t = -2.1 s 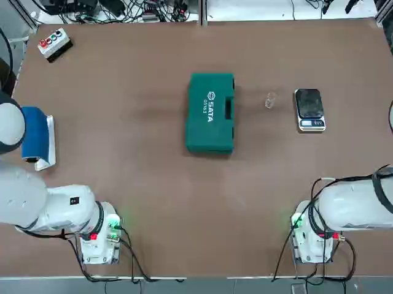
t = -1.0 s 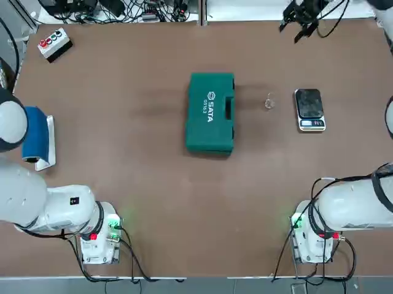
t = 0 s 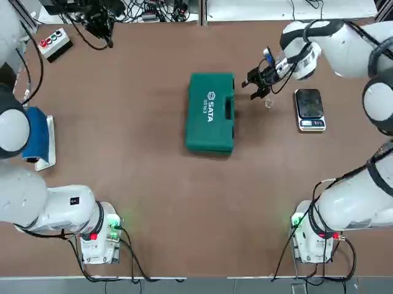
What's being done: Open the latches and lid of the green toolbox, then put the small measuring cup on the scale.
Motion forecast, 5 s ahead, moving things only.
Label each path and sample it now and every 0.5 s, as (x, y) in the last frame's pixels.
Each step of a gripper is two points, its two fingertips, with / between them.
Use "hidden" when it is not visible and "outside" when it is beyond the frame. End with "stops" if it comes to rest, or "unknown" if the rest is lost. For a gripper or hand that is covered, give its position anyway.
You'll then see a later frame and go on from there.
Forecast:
left gripper: (109, 47)/(112, 47) (113, 55)/(116, 55) (115, 58)/(118, 57) (117, 58)/(120, 58) (119, 58)/(122, 58) (120, 58)/(123, 58) (121, 58)/(124, 58) (121, 57)/(124, 57) (120, 56)/(123, 56) (120, 55)/(123, 55) (125, 56)/(128, 55)
right gripper: (242, 86)/(251, 99) (236, 95)/(243, 107) (234, 100)/(239, 111) (232, 104)/(236, 114) (231, 106)/(234, 113) (230, 107)/(232, 112) (229, 108)/(231, 112) (228, 105)/(230, 109) (228, 102)/(230, 106) (225, 96)/(227, 99) (222, 91)/(223, 94)

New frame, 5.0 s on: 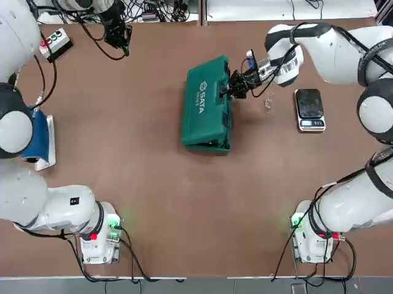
green toolbox: (207, 107) (204, 106) (203, 105) (203, 104) (203, 104) (203, 103) (202, 103) (199, 103) (192, 103) (189, 103) (188, 104)
left gripper: (125, 56)/(128, 55) (138, 59)/(141, 59) (139, 60)/(142, 59) (143, 60)/(146, 59) (148, 59)/(151, 59) (153, 65)/(157, 64) (158, 72)/(162, 72) (159, 79)/(163, 78) (157, 81)/(161, 81) (155, 81)/(159, 81) (153, 81)/(157, 81)
right gripper: (222, 91)/(223, 94) (218, 87)/(220, 90) (215, 83)/(217, 87) (212, 78)/(215, 84) (209, 72)/(212, 83) (204, 67)/(207, 80) (197, 64)/(200, 79) (186, 64)/(188, 79) (180, 61)/(183, 79) (187, 56)/(194, 76) (206, 52)/(217, 72)

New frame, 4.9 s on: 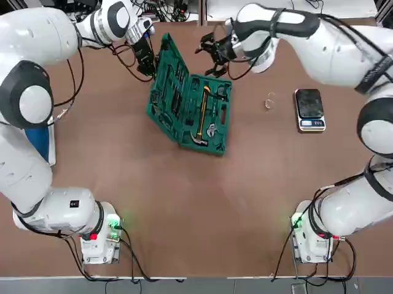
green toolbox: (189, 104) (185, 104) (185, 104) (185, 104) (183, 105) (186, 106) (189, 108) (190, 109) (191, 109) stops
left gripper: (154, 81)/(158, 80) (149, 83)/(152, 82) (149, 83)/(152, 83) (147, 85)/(151, 85) (143, 86)/(147, 85) (144, 87)/(147, 86) (146, 89)/(149, 89) (146, 91)/(150, 90) (147, 93)/(151, 93) (141, 89)/(146, 88) (125, 76)/(135, 74)
right gripper: (195, 53)/(206, 74) (248, 47)/(263, 62) (302, 32)/(324, 38) (331, 18)/(356, 18) (320, 18)/(344, 20) (294, 38)/(315, 40) (274, 64)/(293, 68) (264, 80)/(281, 86) (260, 87)/(274, 93) (260, 91)/(272, 96) (261, 94)/(271, 98)

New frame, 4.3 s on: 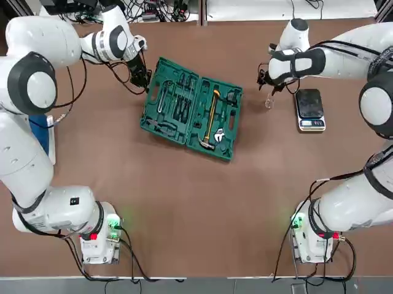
small clear measuring cup: (270, 100) (270, 100) (270, 100) (270, 100) (270, 100) (271, 99) (279, 96) (290, 93) (301, 89) (315, 91) (315, 96)
left gripper: (147, 94)/(151, 94) (131, 81)/(139, 79) (115, 69)/(128, 65) (97, 56)/(115, 51) (69, 31)/(90, 28) outside outside outside outside outside outside
right gripper: (259, 90)/(272, 96) (260, 93)/(271, 97) (261, 96)/(270, 99) (263, 99)/(269, 100) (266, 98)/(269, 99) (267, 97)/(270, 98) (276, 94)/(279, 95) (287, 90)/(290, 91) (298, 86)/(301, 87) (311, 88)/(314, 89) (311, 92)/(314, 94)

